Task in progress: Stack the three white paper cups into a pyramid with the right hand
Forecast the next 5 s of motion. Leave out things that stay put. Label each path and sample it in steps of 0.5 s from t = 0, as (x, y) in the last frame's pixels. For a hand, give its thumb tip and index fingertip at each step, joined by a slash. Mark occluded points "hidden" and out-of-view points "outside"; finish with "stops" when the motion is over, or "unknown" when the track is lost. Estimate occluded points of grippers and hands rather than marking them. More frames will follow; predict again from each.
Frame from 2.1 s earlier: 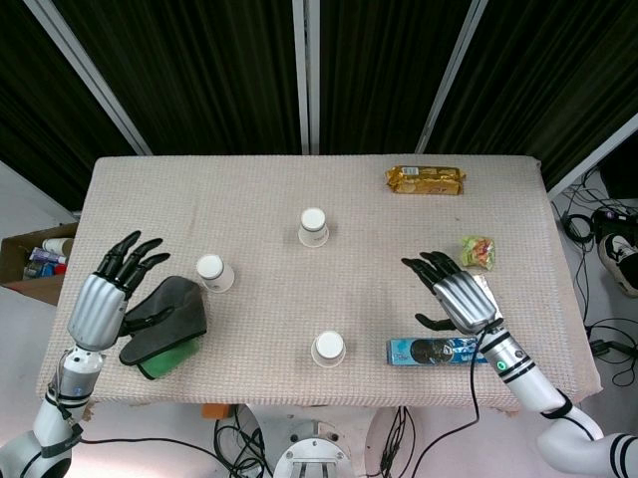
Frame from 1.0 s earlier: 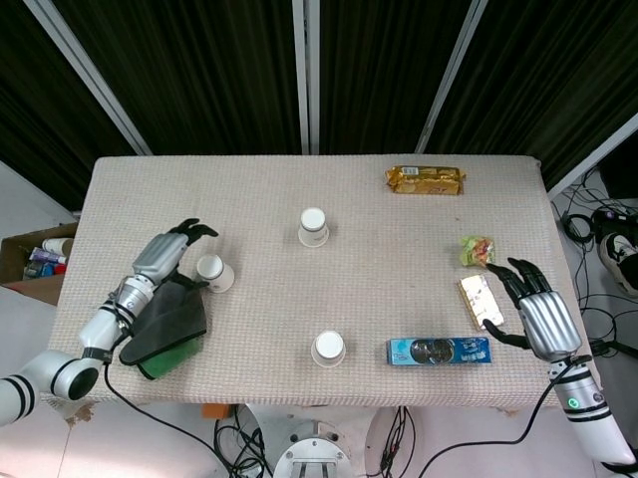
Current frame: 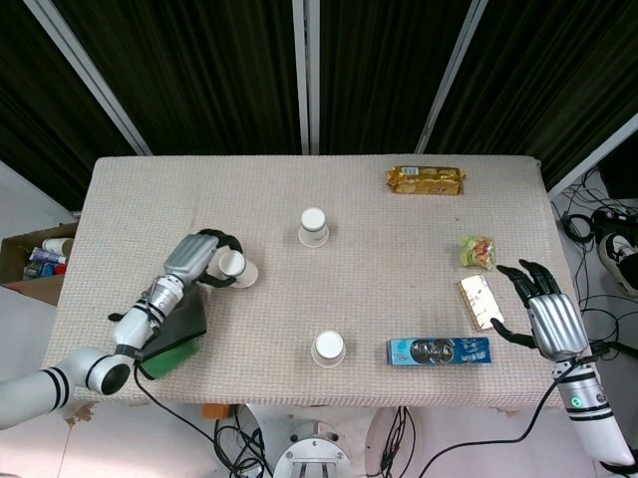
white paper cup: (238, 269) (272, 276) (273, 274) (273, 274) (273, 274) (273, 274) (273, 274) (273, 274) (272, 274) stops
white paper cup: (313, 227) (313, 227) (313, 227) (313, 227) (313, 227) (313, 227) (314, 230) (311, 254) (307, 273) (299, 273) (300, 273)
left robot hand: (234, 280)/(241, 251) (268, 287)/(276, 258) (259, 283)/(271, 237) (197, 290)/(204, 238) (170, 305)/(177, 249) (156, 308)/(163, 248) (148, 310)/(154, 248) (147, 313)/(152, 251) stops
right robot hand: (491, 319)/(496, 267) (496, 320)/(502, 268) (476, 311)/(480, 245) (403, 258)/(390, 201) (347, 240)/(327, 193) (327, 240)/(308, 204) (317, 238)/(300, 208) (317, 262)/(298, 235) (314, 283)/(292, 257) (304, 284)/(282, 258) (306, 285)/(281, 256)

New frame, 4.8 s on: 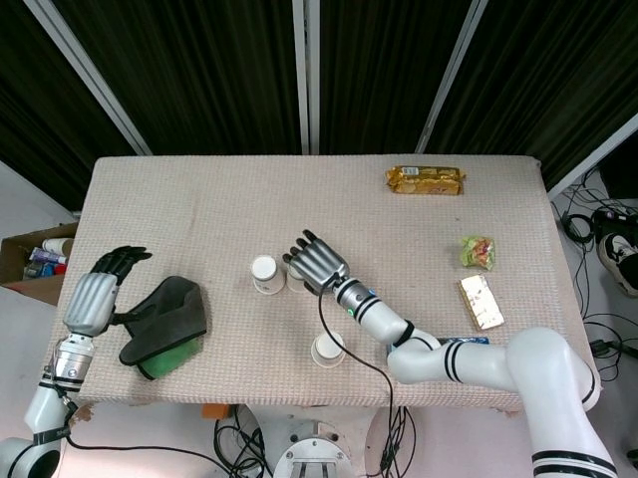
white paper cup: (328, 349) (328, 349) (328, 349) (328, 349) (328, 349) (328, 349) (324, 320) (302, 277) (284, 262) (279, 263) (278, 262)
right robot hand: (306, 285)/(283, 258) (306, 286)/(279, 254) (316, 288)/(282, 247) (349, 333)/(306, 290) (352, 357)/(307, 322) (341, 357)/(307, 333) (336, 329)/(308, 304) (312, 286)/(287, 258) (291, 270)/(266, 241) (286, 272)/(260, 243) (287, 271)/(259, 239)

